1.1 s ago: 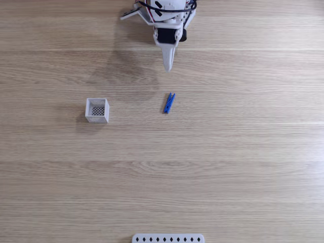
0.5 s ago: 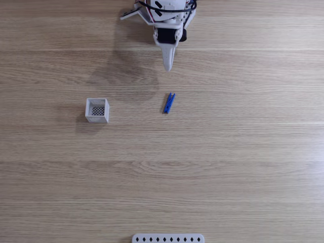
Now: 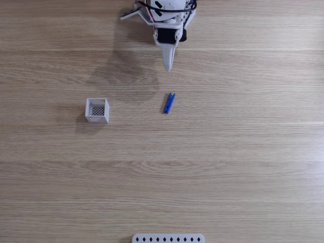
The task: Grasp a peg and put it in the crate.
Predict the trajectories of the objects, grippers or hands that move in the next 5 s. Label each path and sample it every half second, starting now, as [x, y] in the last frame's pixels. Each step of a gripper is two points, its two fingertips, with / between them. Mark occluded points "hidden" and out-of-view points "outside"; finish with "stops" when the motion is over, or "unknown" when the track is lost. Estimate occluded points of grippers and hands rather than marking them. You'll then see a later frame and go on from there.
gripper: [170, 68]/[170, 68] [170, 68]/[170, 68] [170, 68]/[170, 68] [170, 68]/[170, 68] [170, 68]/[170, 68] [170, 68]/[170, 68] [170, 68]/[170, 68] [170, 68]/[170, 68] [174, 65]/[174, 65] [172, 85]/[172, 85] [172, 98]/[177, 98]

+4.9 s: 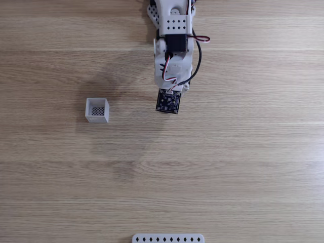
blue clothes peg: hidden [169, 103] [169, 103] [147, 114] [106, 108] [93, 109] [93, 109] [95, 107] stops
gripper: [173, 95]/[175, 96] [165, 102]/[174, 104] [165, 99]/[172, 101] [155, 110]/[158, 110] [105, 106]/[107, 107] [97, 108]/[99, 109] [92, 106]/[94, 107] [94, 106]/[96, 107] [153, 106]/[153, 106] [172, 69]/[172, 69] [171, 65]/[171, 65]

